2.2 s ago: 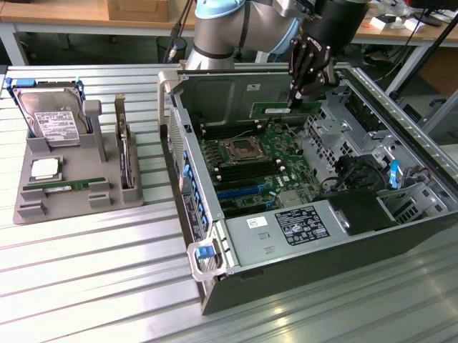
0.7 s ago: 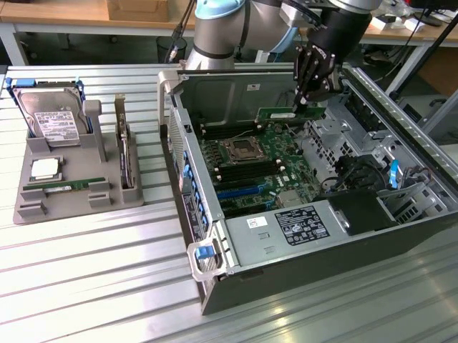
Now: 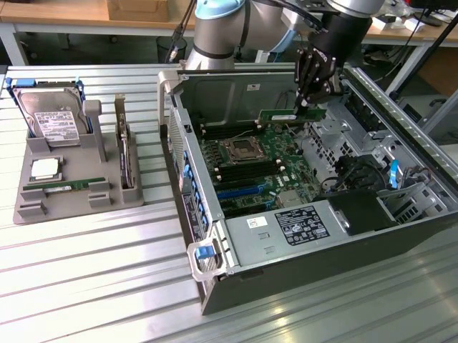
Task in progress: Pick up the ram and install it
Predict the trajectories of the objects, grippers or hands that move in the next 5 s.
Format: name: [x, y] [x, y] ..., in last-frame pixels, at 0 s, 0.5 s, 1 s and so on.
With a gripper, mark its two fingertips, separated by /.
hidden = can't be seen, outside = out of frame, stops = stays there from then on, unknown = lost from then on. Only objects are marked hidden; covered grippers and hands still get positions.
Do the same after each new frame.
green RAM stick: [293, 116] [293, 117] [293, 119] [293, 120] [294, 123] [293, 125] [293, 126] [292, 129] [292, 131] [292, 133] [291, 135]
gripper: [298, 112]/[299, 113] [298, 113]/[299, 114] [299, 115]/[300, 116] [299, 117]/[300, 118] [299, 119]/[300, 120] [299, 121]/[299, 122] [299, 123]/[299, 124] [298, 125]/[299, 126] [298, 127]/[299, 128] [297, 130]/[298, 131] [297, 132]/[298, 133]

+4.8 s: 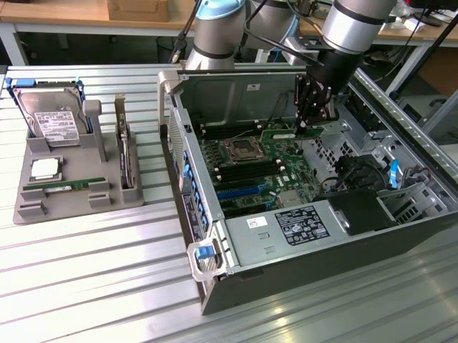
green RAM stick: [291, 134] [290, 136] [290, 139] [289, 141] [288, 143] [287, 145] [285, 147] [284, 149] [281, 151] [278, 153] [273, 155]
gripper: [297, 131]/[298, 132] [297, 133]/[298, 134] [296, 135]/[296, 136] [295, 137]/[295, 138] [293, 139]/[294, 140] [292, 142]/[292, 143] [290, 144]/[291, 146] [288, 146]/[289, 147] [286, 148]/[286, 149] [283, 150]/[283, 151] [278, 151]/[279, 152]

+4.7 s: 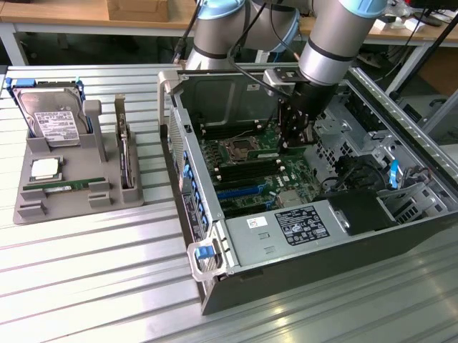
green RAM stick: [276, 154] [271, 156] [266, 158] [262, 161] [259, 163] [258, 165] [256, 167] stops
gripper: [281, 150]/[281, 151] [275, 152]/[276, 153] [270, 155]/[270, 156] [266, 157]/[266, 158] [264, 161]/[265, 162] [262, 162]/[263, 163] [260, 162]/[261, 163] [259, 163]/[259, 164] stops

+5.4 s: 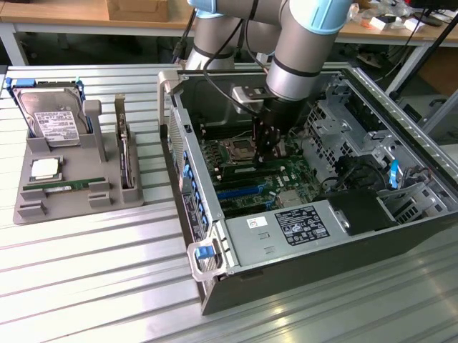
gripper: [258, 164]/[258, 166] [258, 166]/[259, 167] [258, 166]/[259, 167] [258, 166]/[259, 167] [259, 162]/[260, 166] [268, 162]/[268, 162] [284, 160]/[284, 160] [294, 158]/[294, 158] [299, 153]/[299, 153] stops

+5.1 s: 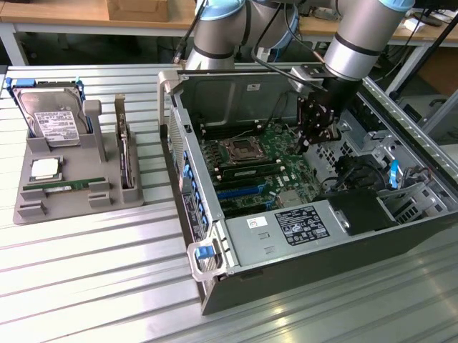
gripper: [301, 149]/[301, 150] [291, 153]/[292, 153] [282, 160]/[282, 160] [280, 163]/[280, 163] [281, 160]/[281, 160] [263, 163]/[263, 163] [239, 166]/[239, 166] [230, 170]/[230, 170] [230, 171]/[230, 171] [237, 169]/[237, 169] [256, 166]/[256, 166]

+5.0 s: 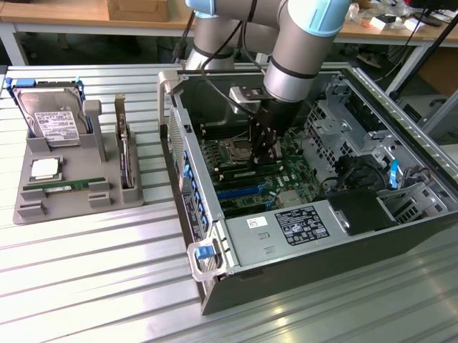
gripper: [256, 166]/[256, 166] [274, 163]/[274, 164] [286, 162]/[286, 162] [297, 160]/[298, 160] [302, 155]/[302, 155] [306, 149]/[306, 149] [307, 145]/[308, 146] stops

